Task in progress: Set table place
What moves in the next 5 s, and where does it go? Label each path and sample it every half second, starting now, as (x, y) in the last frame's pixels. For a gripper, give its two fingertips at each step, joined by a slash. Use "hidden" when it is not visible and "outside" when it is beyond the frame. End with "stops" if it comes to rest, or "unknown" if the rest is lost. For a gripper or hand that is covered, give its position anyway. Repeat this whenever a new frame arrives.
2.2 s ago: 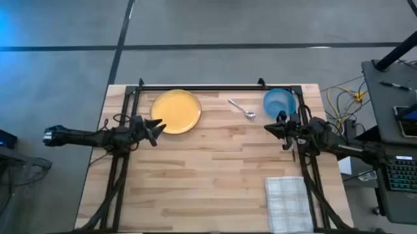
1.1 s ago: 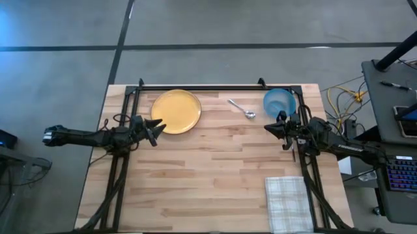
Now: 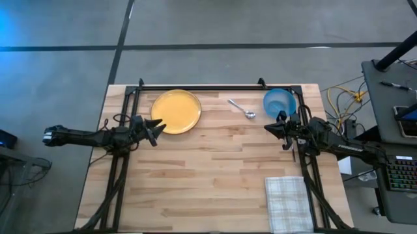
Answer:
robot's left gripper: (162, 121)/(166, 125) (162, 121)/(166, 125) (162, 121)/(166, 125) (161, 117)/(164, 120) (152, 105)/(151, 107) (151, 105)/(151, 107) (149, 103)/(148, 105) (159, 112)/(159, 112) (169, 105)/(169, 105) (177, 90)/(177, 90) (165, 81)/(165, 81)
robot's right gripper: (264, 127)/(264, 127) (264, 127)/(264, 127) (266, 123)/(266, 123) (279, 114)/(279, 114) (285, 111)/(285, 111) (286, 111)/(286, 111) (286, 109)/(286, 109) (280, 106)/(280, 106) (261, 103)/(261, 103) (254, 95)/(254, 95) (244, 97)/(244, 97)

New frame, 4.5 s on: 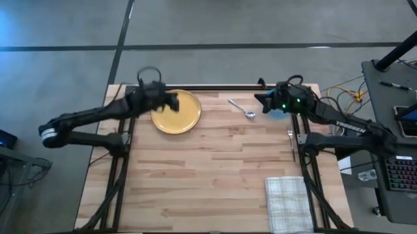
yellow plate: (176, 112) (176, 112) (176, 112) (176, 112) (176, 112) (184, 117) (197, 129) (204, 137) (212, 144) (215, 148) (214, 156)
robot's left gripper: (177, 90)/(177, 90) (165, 81)/(165, 81) (158, 90)/(158, 90) (159, 90)/(159, 90) (160, 94)/(160, 94) (168, 99)/(168, 99) (182, 109)/(182, 109) (190, 122)/(190, 122) (193, 128)/(193, 128) (194, 131)/(194, 131) (195, 141)/(195, 141)
robot's right gripper: (254, 95)/(254, 95) (244, 97)/(244, 97) (239, 94)/(239, 94) (239, 94)/(239, 94) (240, 97)/(240, 97) (236, 104)/(236, 104) (234, 113)/(234, 113) (235, 121)/(235, 121) (237, 127)/(237, 127) (237, 134)/(237, 134) (237, 143)/(237, 143)

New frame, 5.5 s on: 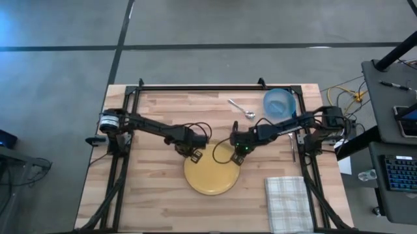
yellow plate: (212, 168) (211, 175) (212, 177) stops
robot's left gripper: (187, 153)/(187, 153) (187, 160)/(187, 160) (190, 163)/(190, 163) (184, 160)/(184, 160) (203, 145)/(203, 145) (211, 134)/(211, 134) (208, 118)/(208, 118) (203, 106)/(203, 106) stops
robot's right gripper: (236, 156)/(236, 156) (236, 162)/(236, 162) (239, 165)/(239, 165) (243, 156)/(243, 156) (244, 133)/(244, 133) (247, 118)/(247, 118) (259, 114)/(262, 111) (256, 114)/(261, 111) (265, 111)/(271, 106) (267, 117)/(273, 112) (272, 120)/(272, 119)

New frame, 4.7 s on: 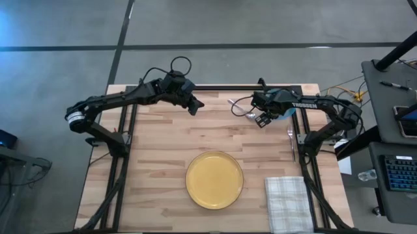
translucent blue bowl: (280, 104) (279, 108) (260, 116) (238, 135) (224, 158) (219, 168) (214, 178) stops
robot's left gripper: (204, 103)/(204, 103) (204, 106)/(204, 106) (200, 127)/(200, 127) (187, 151)/(187, 151) (173, 182)/(173, 182) (171, 192)/(171, 192) (173, 195)/(173, 195) (173, 194)/(173, 194) (174, 190)/(174, 190) (174, 185)/(174, 185) (178, 177)/(178, 177)
robot's right gripper: (268, 118)/(273, 115) (270, 120)/(270, 120) (256, 130)/(256, 130) (241, 154)/(241, 154) (227, 185)/(227, 185) (222, 195)/(222, 195) (221, 196)/(221, 194) (224, 196)/(224, 190) (252, 153)/(255, 149) (287, 148)/(292, 145) (280, 150)/(286, 148)

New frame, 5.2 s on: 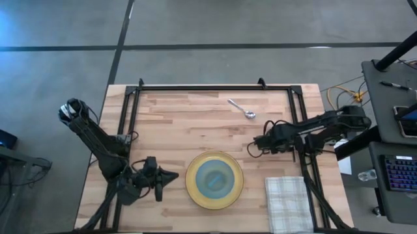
metal fork: (292, 143) (292, 143) (292, 143) (292, 143) (292, 143) (292, 143) (292, 143) (292, 143) (292, 145) (292, 146) (281, 148)
robot's left gripper: (178, 175)/(178, 175) (177, 174)/(177, 174) (175, 166)/(175, 166) (176, 164)/(176, 164) (178, 162)/(178, 162) (178, 162)/(178, 162) (181, 157)/(181, 157) (180, 157)/(180, 157) (171, 150)/(171, 150) (168, 143)/(168, 143) (163, 142)/(163, 142)
robot's right gripper: (278, 151)/(284, 150) (281, 141)/(287, 144) (282, 148)/(288, 149) (285, 148)/(292, 147) (282, 144)/(286, 143) (280, 131)/(280, 131) (289, 126)/(289, 126) (289, 130)/(289, 130) (291, 134)/(291, 134) (293, 140)/(293, 140) (279, 142)/(279, 142)

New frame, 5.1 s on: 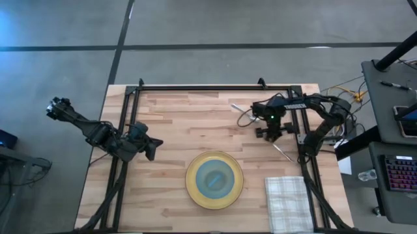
metal fork: (278, 149) (268, 142) (258, 135) (259, 137) (262, 140) (264, 147) (259, 165) (254, 175) stops
robot's right gripper: (273, 142)/(273, 142) (262, 133)/(262, 133) (261, 138)/(261, 138) (256, 139)/(256, 139) (250, 133)/(250, 133) (253, 139)/(253, 139) (250, 154)/(250, 154) (245, 160)/(245, 160) (246, 158)/(246, 158) (250, 158)/(250, 158) (253, 174)/(253, 174)

